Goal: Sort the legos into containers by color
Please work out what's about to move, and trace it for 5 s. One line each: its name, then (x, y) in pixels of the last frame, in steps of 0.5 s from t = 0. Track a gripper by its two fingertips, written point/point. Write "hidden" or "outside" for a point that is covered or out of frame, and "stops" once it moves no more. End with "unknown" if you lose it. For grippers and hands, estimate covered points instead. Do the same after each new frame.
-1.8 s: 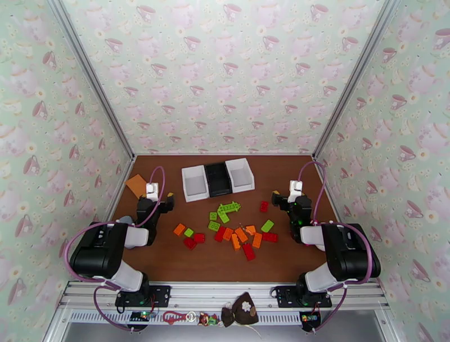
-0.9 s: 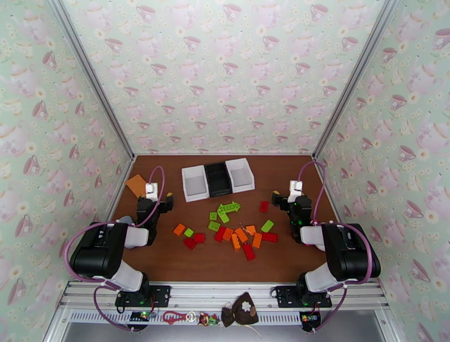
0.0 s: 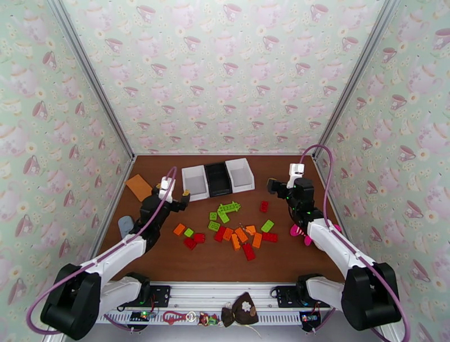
small red lego brick: (264, 206) (264, 206) (264, 206) hidden hidden hidden hidden (245, 180) stops
left gripper: (188, 191)/(157, 186) (216, 218)/(198, 197) (226, 228)/(210, 205) (227, 229)/(211, 206) (227, 229)/(211, 206) (226, 226)/(208, 203) (224, 224)/(206, 199) (216, 210)/(192, 194) (216, 206)/(192, 197) (219, 216)/(201, 210) (219, 219)/(205, 214)
right gripper: (269, 179)/(298, 182) (259, 191)/(283, 191) (254, 203)/(273, 202) (258, 206)/(269, 206) (259, 202)/(268, 203) (248, 189)/(257, 189) (238, 178)/(247, 178) (236, 174)/(255, 172) (239, 186)/(262, 180) (241, 192)/(264, 185) (241, 193)/(264, 186)

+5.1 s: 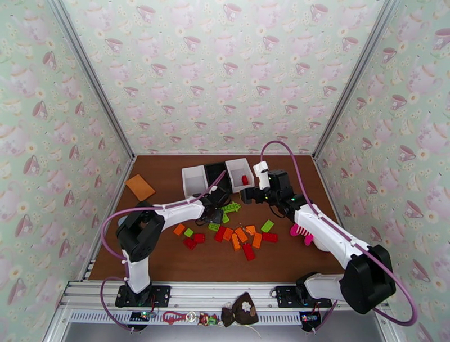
left gripper: (219, 220)/(206, 215) (217, 218)/(209, 215) (216, 207)/(208, 204) (215, 196)/(207, 193) (214, 189)/(204, 187) (213, 185)/(199, 182) (212, 181)/(195, 178) (216, 198)/(193, 187) (220, 228)/(205, 203) (220, 244)/(210, 217) (221, 242)/(210, 216)
right gripper: (241, 194)/(264, 186) (244, 198)/(268, 190) (242, 194)/(267, 187) (240, 190)/(265, 184) (238, 190)/(263, 183) (236, 191)/(260, 184) (233, 192)/(257, 184) (237, 203)/(258, 196) (240, 224)/(259, 218) (242, 229)/(257, 226) (245, 227)/(254, 227)

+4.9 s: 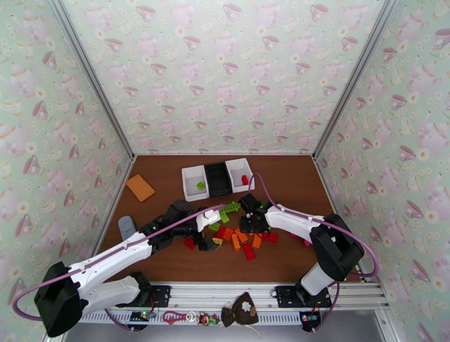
small orange lego brick: (250, 229) hidden hidden hidden (215, 184) stops
rectangular green lego brick: (267, 226) (267, 226) (267, 226) (267, 226) (267, 226) (267, 226) (267, 226) hidden hidden hidden (237, 195)
left gripper: (221, 243)/(210, 216) (221, 241)/(210, 215) (218, 234)/(201, 208) (215, 231)/(197, 207) (214, 234)/(197, 208) (220, 229)/(202, 204) (224, 232)/(208, 207) (225, 235)/(210, 209) (225, 238)/(212, 212) (224, 239)/(212, 213) (214, 230)/(193, 205)
right gripper: (245, 229)/(255, 228) (245, 224)/(254, 223) (225, 193)/(234, 191) (214, 186)/(223, 184) (218, 188)/(237, 183) (239, 208)/(261, 204) (251, 220)/(271, 222) (256, 223)/(272, 227) (259, 226)/(271, 228) (261, 227)/(270, 229) (238, 203)/(247, 204)

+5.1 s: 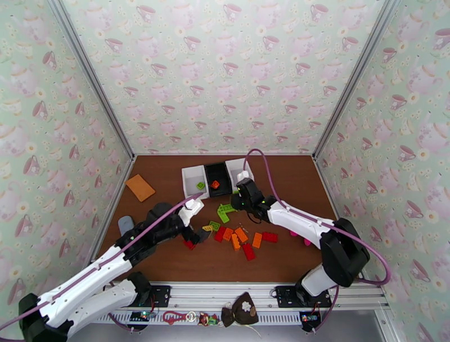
square green lego brick: (200, 186) (200, 186) (200, 186) (192, 181) (191, 180) (191, 180) (191, 180) (191, 180) (191, 180) hidden hidden
rectangular green lego brick: (237, 195) (210, 181) (200, 175) (197, 188) (197, 190) (197, 190) (197, 190) (197, 190) (197, 190) hidden hidden
left gripper: (212, 228)/(190, 204) (205, 231)/(181, 209) (203, 230)/(179, 210) (197, 218)/(169, 210) (192, 223)/(172, 214) (188, 227)/(171, 223) (181, 235)/(176, 224) (180, 234)/(176, 225) (187, 214)/(183, 206) (200, 198)/(195, 191) (214, 188)/(209, 182)
right gripper: (233, 198)/(243, 199) (207, 185)/(216, 183) (197, 180)/(205, 177) (198, 181)/(216, 174) (210, 200)/(228, 187) (214, 210)/(232, 195) (214, 213)/(231, 196) (214, 213)/(231, 196) (212, 210)/(232, 195) (215, 206)/(236, 193) (221, 202)/(244, 192)

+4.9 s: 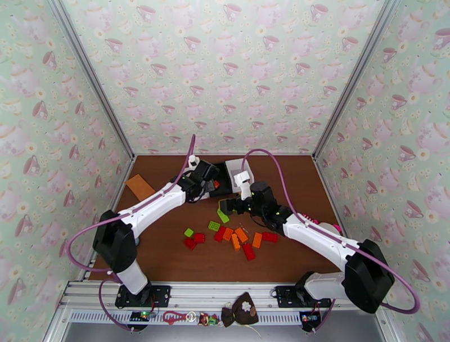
long green lego piece: (229, 208) (229, 208) (229, 208) (229, 208) (229, 208) (229, 208) (229, 208) (229, 208) (225, 199) (220, 191) hidden
left gripper: (212, 189)/(207, 183) (224, 184)/(217, 180) (226, 180)/(214, 176) (229, 180)/(212, 173) (229, 195)/(220, 179) (231, 207)/(228, 192) (232, 212)/(229, 199) (231, 212)/(229, 202) (227, 203)/(223, 195) (214, 191)/(208, 185) (200, 183)/(192, 180)
right gripper: (219, 203)/(242, 192) (226, 201)/(250, 193) (230, 202)/(255, 196) (234, 204)/(260, 198) (239, 206)/(265, 200) (243, 209)/(270, 203) (245, 210)/(273, 205) (247, 211)/(274, 205) (242, 208)/(269, 201) (230, 202)/(255, 193) (217, 197)/(240, 187)

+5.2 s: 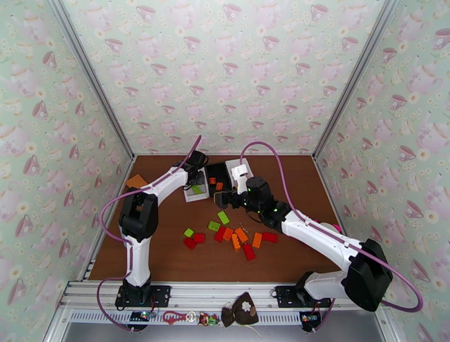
long red lego brick: (269, 237) (269, 237) (269, 237) (269, 237) (269, 237) (269, 237) (269, 237) hidden hidden hidden (239, 178)
left gripper: (200, 181)/(192, 178) (204, 178)/(187, 175) (219, 183)/(196, 175) (232, 227)/(217, 204) (241, 256)/(233, 228) (242, 257)/(235, 230) (242, 258)/(236, 231) (236, 251)/(226, 224) (231, 248)/(218, 221) (227, 245)/(211, 218) (224, 241)/(207, 215)
right gripper: (214, 196)/(238, 186) (221, 196)/(246, 186) (241, 207)/(268, 201) (255, 222)/(280, 222) (259, 229)/(279, 232) (261, 233)/(279, 235) (263, 234)/(277, 236) (251, 205)/(266, 207) (236, 180)/(249, 181) (230, 172)/(245, 172) (227, 171)/(247, 170)

